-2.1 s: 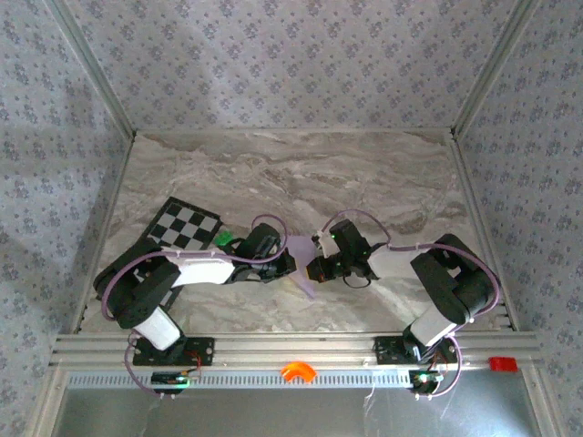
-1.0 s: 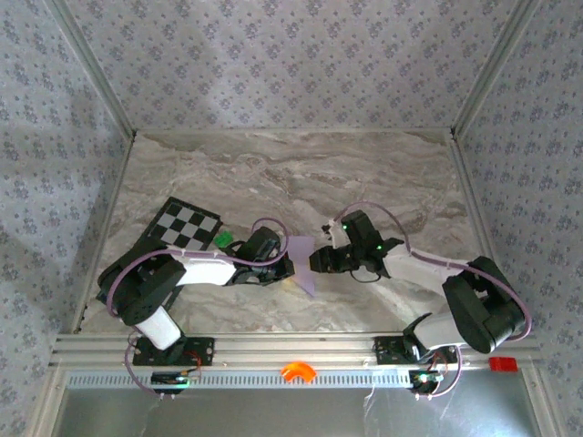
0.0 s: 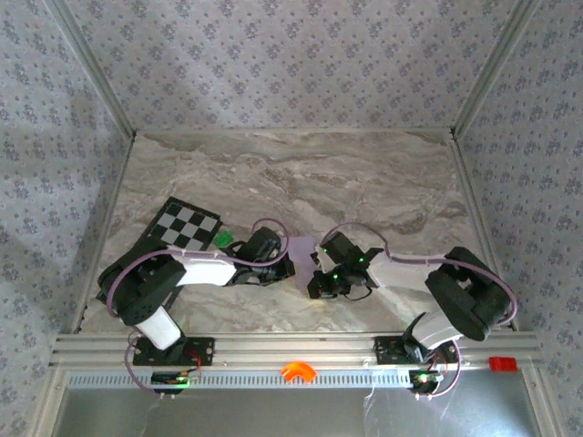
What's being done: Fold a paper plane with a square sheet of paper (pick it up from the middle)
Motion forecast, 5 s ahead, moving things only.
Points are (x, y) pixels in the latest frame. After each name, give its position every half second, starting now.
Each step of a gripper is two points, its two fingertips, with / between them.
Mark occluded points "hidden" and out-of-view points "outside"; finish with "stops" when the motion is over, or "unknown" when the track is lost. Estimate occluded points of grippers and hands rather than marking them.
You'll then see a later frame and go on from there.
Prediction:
robot's left gripper: (292, 271)/(292, 271) (292, 271)/(292, 271) (292, 271)/(293, 271) (292, 271)/(293, 271) (293, 271)/(293, 271) (303, 272)/(304, 272) (298, 277)/(299, 277) (283, 266)/(283, 265) (271, 259)/(273, 258) (289, 268)/(290, 268) (290, 268)/(290, 268)
robot's right gripper: (310, 296)/(310, 296) (299, 287)/(299, 287) (314, 300)/(315, 300) (307, 284)/(307, 284) (310, 292)/(310, 292) (310, 292)/(310, 292) (310, 291)/(310, 292) (310, 292)/(310, 292) (310, 291)/(310, 292) (310, 291)/(310, 291) (297, 281)/(297, 281)

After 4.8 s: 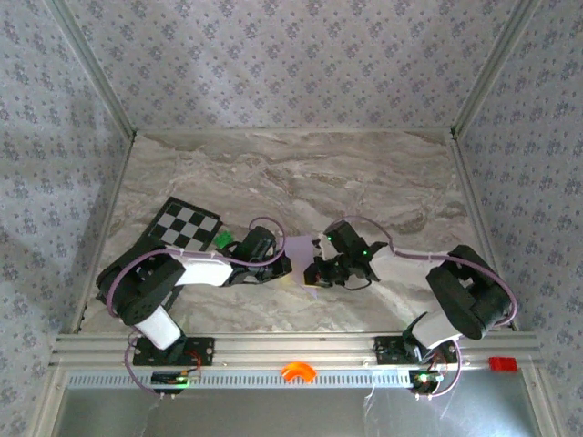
robot's left gripper: (290, 268)/(290, 267) (290, 267)/(290, 267) (291, 268)/(291, 268) (283, 267)/(287, 265) (272, 262)/(279, 258) (274, 264)/(281, 259) (272, 263)/(283, 255) (284, 257)/(294, 248) (289, 254)/(297, 247) (292, 251)/(296, 247) (293, 249)/(295, 247)
robot's right gripper: (304, 283)/(304, 283) (304, 288)/(304, 288) (322, 291)/(327, 292) (325, 273)/(335, 275) (316, 271)/(326, 272) (311, 271)/(313, 272) (314, 261)/(314, 261) (315, 261)/(316, 261) (315, 261)/(316, 261) (317, 263)/(318, 263) (320, 269)/(321, 269)

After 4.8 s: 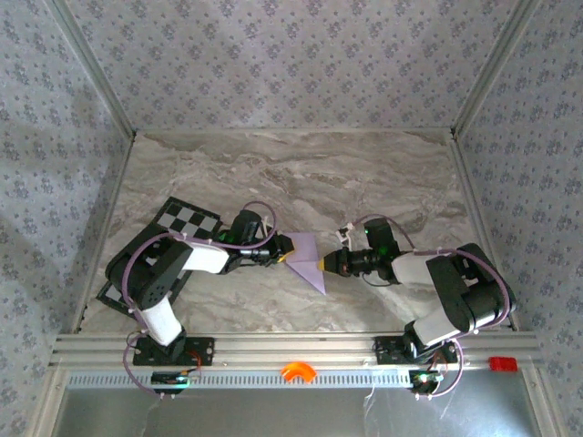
robot's right gripper: (319, 266)/(319, 266) (324, 265)/(330, 267) (337, 255)/(349, 254) (337, 246)/(361, 249) (337, 248)/(359, 252) (332, 258)/(353, 258) (328, 270)/(349, 264) (329, 273)/(344, 266) (319, 283)/(327, 275) (312, 280)/(320, 270) (311, 275)/(316, 270)

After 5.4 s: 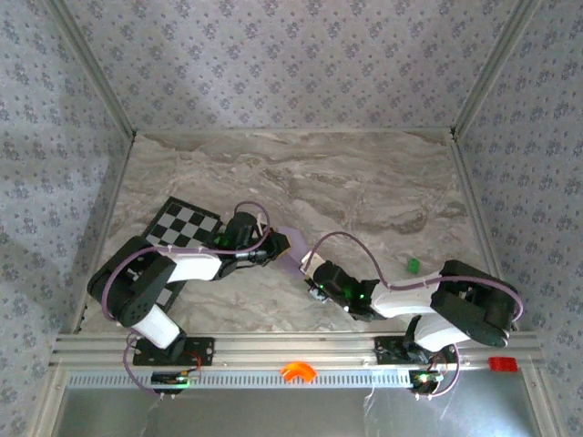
robot's left gripper: (290, 245)/(291, 244) (290, 245)/(291, 244) (290, 245)/(291, 244) (290, 245)/(291, 244) (289, 245)/(291, 244) (289, 245)/(291, 244) (283, 247)/(291, 240) (264, 250)/(275, 238) (266, 251)/(273, 245) (276, 249)/(281, 246) (279, 247)/(282, 244)
robot's right gripper: (310, 274)/(315, 269) (311, 272)/(314, 269) (309, 272)/(313, 268) (308, 270)/(311, 267) (307, 271)/(311, 268) (308, 272)/(311, 269) (308, 272)/(309, 271) (305, 275)/(307, 273) (304, 270)/(305, 270) stops

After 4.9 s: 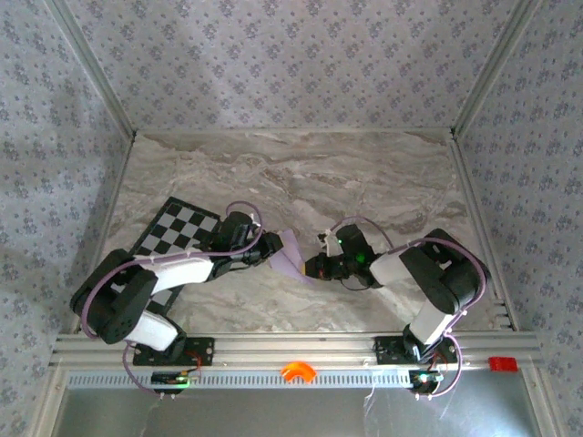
robot's left gripper: (279, 247)/(282, 244) (281, 252)/(284, 250) (279, 257)/(281, 255) (278, 257)/(281, 255) (289, 244)/(292, 242) (290, 249)/(292, 247) (291, 247)/(293, 246) (293, 248)/(295, 247) stops

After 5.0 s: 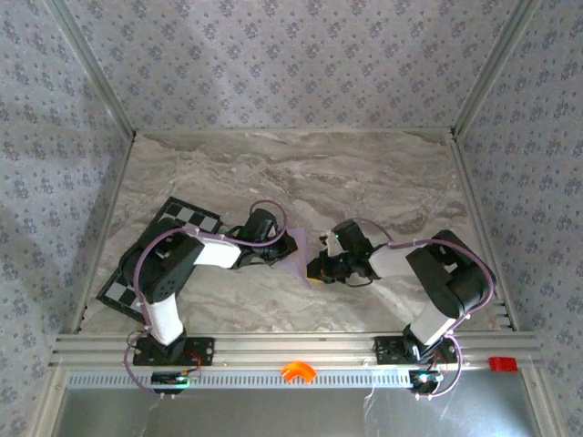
robot's right gripper: (306, 276)/(307, 277) (309, 281)/(310, 281) (310, 283)/(311, 284) (311, 284)/(312, 285) (312, 279)/(317, 281) (296, 266)/(296, 266) (298, 276)/(298, 276) (303, 279)/(303, 279) (313, 291)/(314, 291) (312, 274)/(312, 274) (296, 264)/(297, 264)

